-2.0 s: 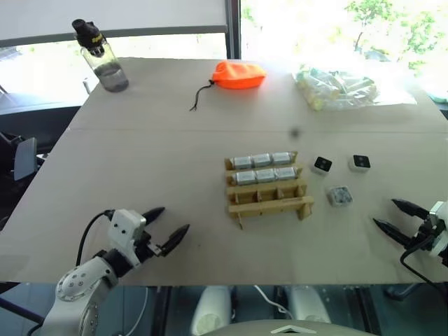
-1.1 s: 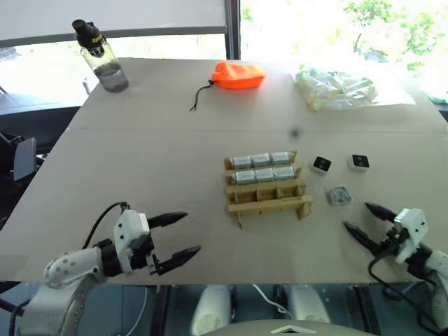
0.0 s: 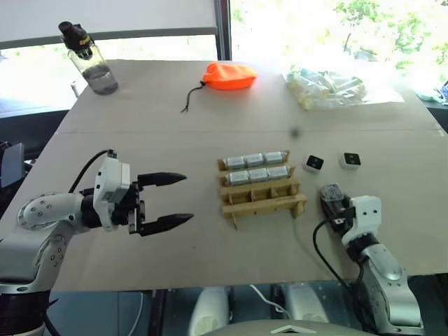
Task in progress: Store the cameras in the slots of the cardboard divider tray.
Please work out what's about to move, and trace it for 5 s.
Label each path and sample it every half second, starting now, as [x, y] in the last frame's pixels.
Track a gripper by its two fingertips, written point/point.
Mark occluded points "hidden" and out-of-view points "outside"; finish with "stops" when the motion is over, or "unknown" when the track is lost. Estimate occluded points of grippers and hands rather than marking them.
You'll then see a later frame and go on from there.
small silver camera with grey face: [332, 193] [326, 181] [277, 166] [253, 176] [250, 175] [250, 173] [247, 185] [250, 190] [244, 191] [248, 197] [248, 196]
small silver camera with black face: [314, 165] [315, 164] hidden hidden hidden hidden [323, 167] stops
small silver camera with black face: [351, 161] [352, 160] hidden hidden hidden hidden [361, 164] stops
left gripper: [187, 177]/[195, 215] [194, 166]/[204, 195] [227, 155]/[238, 181] [240, 157]/[248, 181] [243, 165]/[247, 182] [245, 168]/[246, 179] [241, 178]/[245, 190] [243, 182]/[248, 195] [239, 182]/[243, 196] [243, 190]/[247, 203] [247, 184]/[253, 214]
right gripper: [341, 194]/[322, 197] [334, 174]/[318, 189] [277, 153]/[279, 175] [249, 165]/[255, 183] [246, 164]/[252, 184] [248, 157]/[255, 191] [315, 176]/[306, 211] [356, 209]/[354, 240] [362, 201]/[359, 234] [363, 195]/[359, 228] [361, 188]/[354, 220]

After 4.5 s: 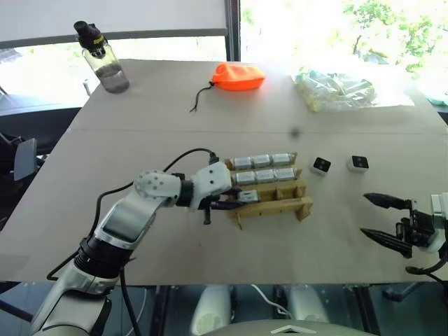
small silver camera with black face: [321, 167] [321, 166] [320, 165] [320, 161] [316, 154] [291, 159] [276, 159] [274, 166] [273, 171] [269, 185] [269, 189]
left gripper: [243, 190]/[247, 203] [247, 184]/[253, 214] [223, 162]/[231, 195] [228, 157]/[238, 189] [233, 148]/[245, 177] [253, 144]/[266, 168] [267, 150]/[278, 170] [270, 156]/[275, 167] [269, 160]/[273, 172] [266, 175]/[268, 189] [266, 179]/[270, 193]
right gripper: [363, 195]/[359, 228] [361, 188]/[354, 220] [329, 155]/[316, 179] [324, 148]/[315, 171] [317, 143]/[312, 166] [288, 147]/[291, 169] [270, 146]/[276, 165] [274, 152]/[279, 175] [310, 164]/[308, 202] [360, 212]/[359, 248] [369, 202]/[370, 240]

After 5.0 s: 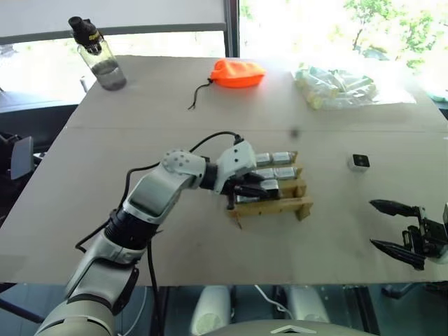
small silver camera with black face: [359, 162] [359, 163] [360, 164] [361, 164] [359, 162] [338, 160] [309, 159] [285, 168] stops
left gripper: [266, 179]/[270, 193] [266, 185]/[270, 197] [265, 165]/[272, 197] [258, 138]/[265, 173] [260, 134]/[271, 167] [263, 137]/[274, 168] [269, 139]/[279, 170] [276, 145]/[285, 176] [278, 153]/[285, 176] [279, 158]/[283, 171] [280, 159]/[283, 173]
right gripper: [369, 202]/[370, 240] [364, 199]/[365, 239] [365, 178]/[355, 208] [376, 168]/[349, 171] [368, 161]/[342, 160] [342, 152]/[325, 164] [308, 146]/[303, 168] [277, 157]/[283, 175] [274, 158]/[280, 175] [289, 157]/[292, 180] [330, 155]/[321, 193]

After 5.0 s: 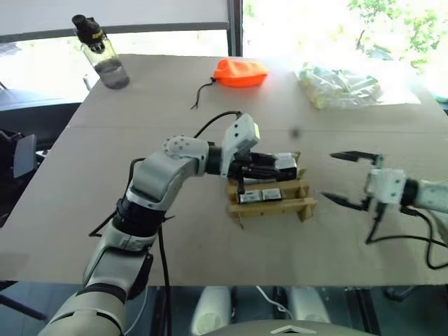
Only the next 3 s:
small silver camera with black face: [286, 168] [293, 180] [291, 186] [292, 184] [293, 187] [292, 190] [290, 192]
left gripper: [280, 159]/[283, 173] [286, 171]/[291, 186] [286, 178]/[292, 192] [287, 175]/[291, 188] [284, 178]/[289, 191] [265, 170]/[274, 189] [246, 162]/[258, 187]
right gripper: [330, 155]/[321, 193] [369, 188]/[372, 220] [370, 189]/[372, 228] [362, 189]/[363, 228] [360, 188]/[362, 229] [358, 188]/[360, 227] [356, 187]/[358, 225]

